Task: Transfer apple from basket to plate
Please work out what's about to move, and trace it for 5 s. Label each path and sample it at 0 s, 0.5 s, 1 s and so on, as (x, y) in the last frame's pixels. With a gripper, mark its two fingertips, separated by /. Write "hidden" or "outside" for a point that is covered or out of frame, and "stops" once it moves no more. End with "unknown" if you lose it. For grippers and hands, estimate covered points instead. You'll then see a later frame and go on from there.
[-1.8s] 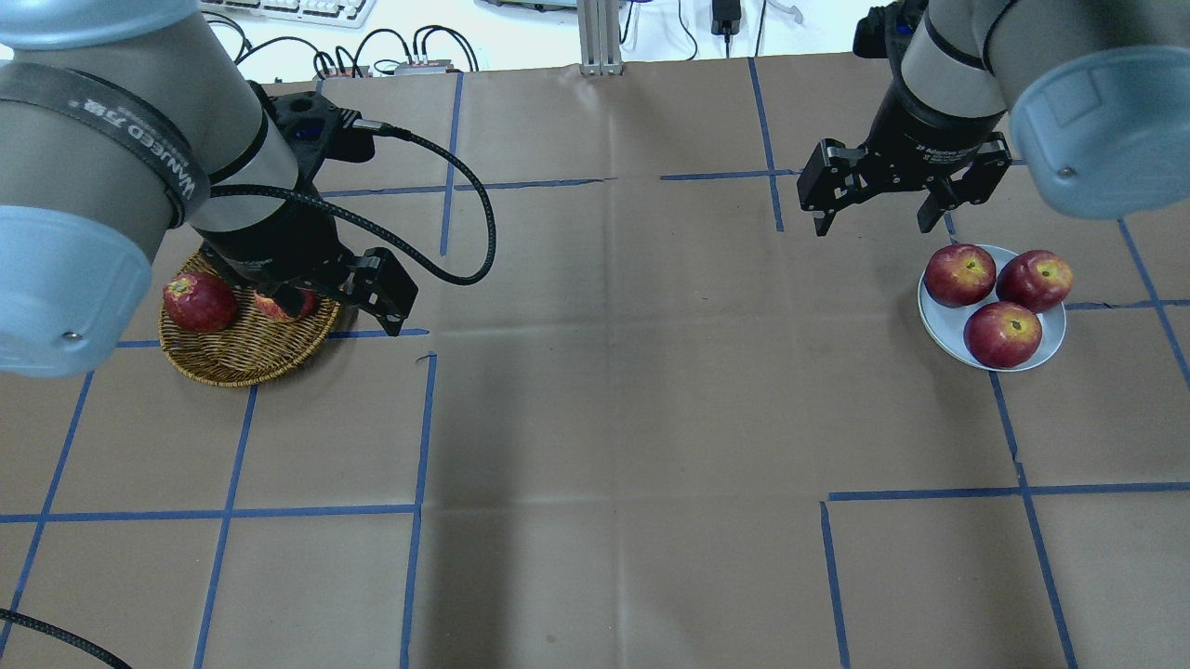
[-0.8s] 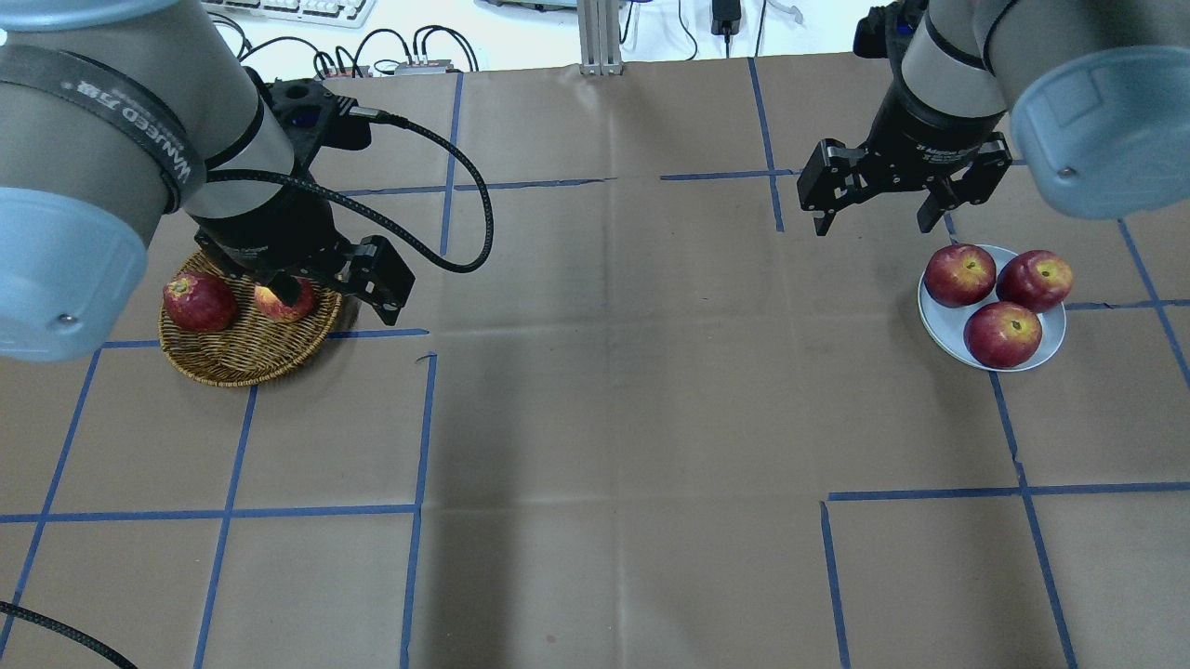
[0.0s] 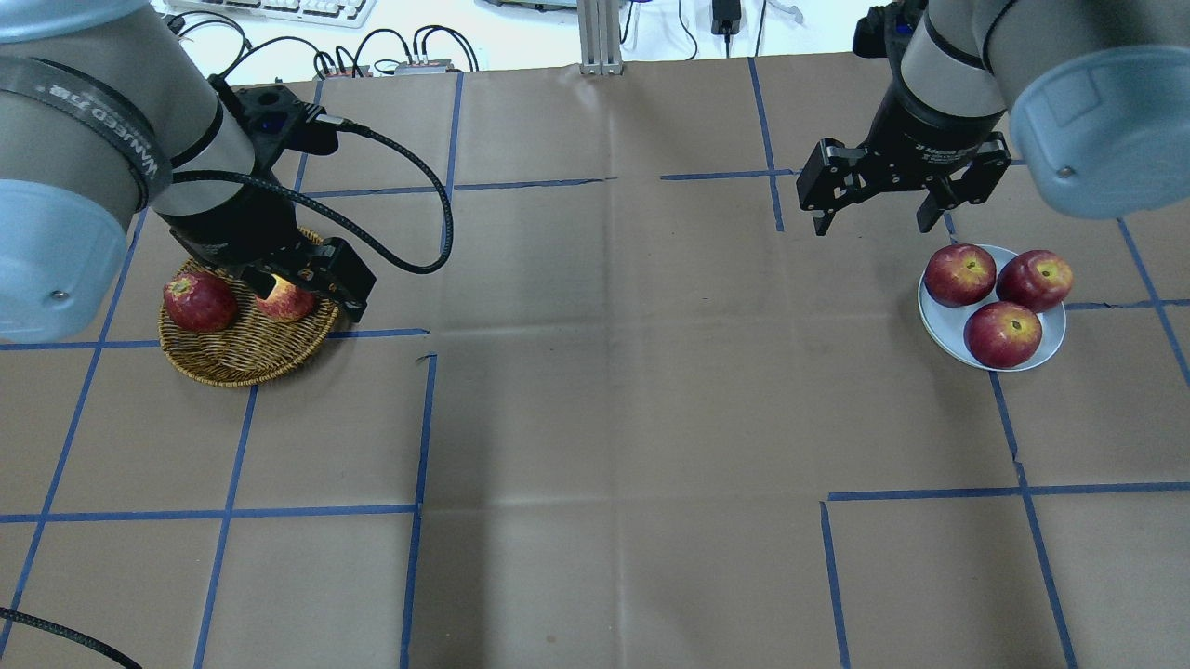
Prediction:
red-yellow apple: (285, 295) (285, 295) (285, 295) (285, 295) (285, 295) (321, 283) (366, 268) (411, 253) (491, 271) (583, 299) (605, 306)
robot's left gripper: (272, 291)/(354, 311) (246, 274)/(315, 292) (237, 266)/(297, 281) (252, 265)/(306, 282) (262, 275)/(313, 293) (274, 282)/(305, 293) (275, 253)/(307, 263) (373, 236)/(410, 242) (511, 267)/(549, 271) (579, 293)/(615, 298) (589, 298)/(625, 302)

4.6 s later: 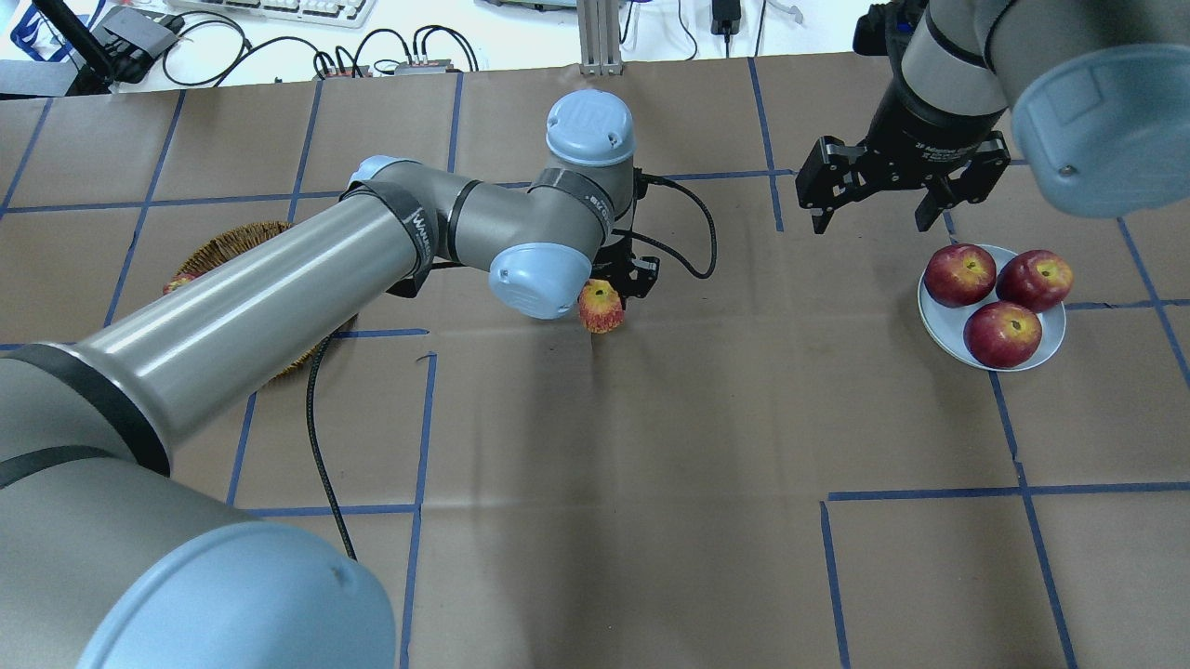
robot's left gripper: (583, 295)/(619, 300) (588, 298)/(626, 303) (576, 290)/(637, 297) (528, 256)/(600, 264) (376, 243)/(461, 257) (289, 246)/(380, 263) stops
robot's right gripper: (821, 225)/(915, 223) (821, 225)/(915, 223) (821, 225)/(915, 223) (821, 224)/(916, 222) (821, 215)/(916, 212) (765, 197)/(859, 196) (635, 204)/(719, 206) (562, 239)/(636, 241) (575, 276)/(642, 276) (580, 297)/(644, 296) (586, 306)/(637, 305)

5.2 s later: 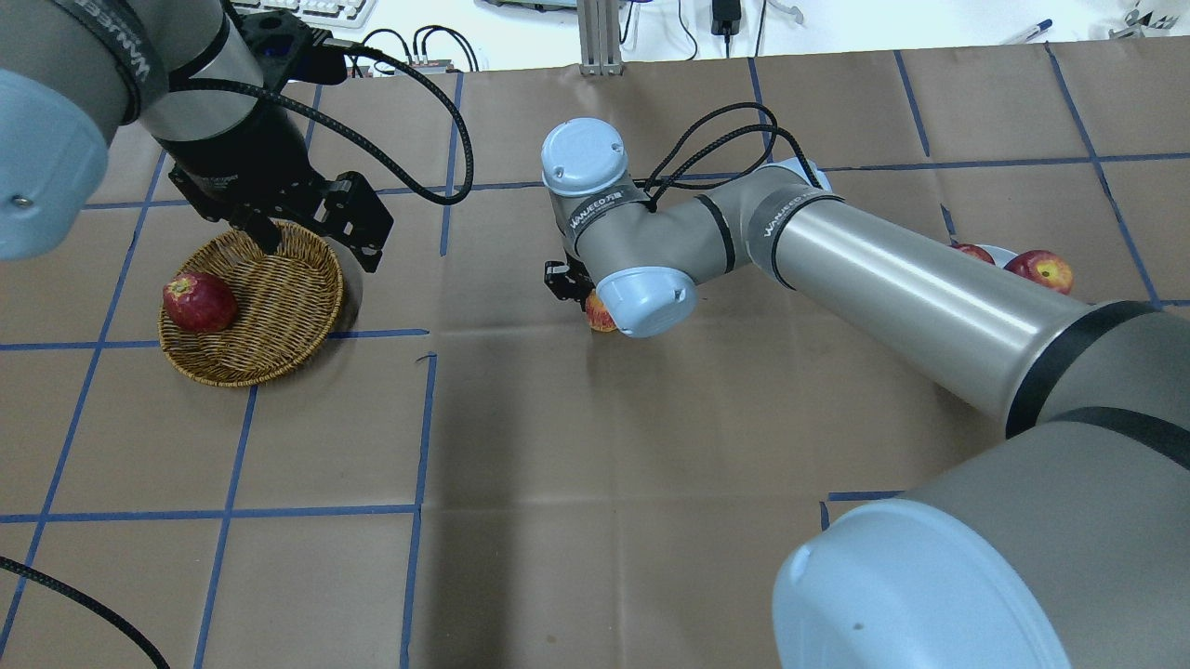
red-yellow apple: (610, 305) (642, 265) (809, 213) (908, 221) (982, 247) (1034, 271) (1030, 275) stops
robot's right gripper: (591, 302)/(632, 302) (615, 264)/(654, 265) (779, 211)/(823, 207) (954, 201)/(998, 193) (1015, 239)/(1057, 230) (1009, 271)/(1050, 263) (1005, 275)/(1046, 267) (1002, 265)/(1069, 253) (1012, 218)/(1090, 206) (938, 203)/(1029, 196) (864, 228)/(962, 223)

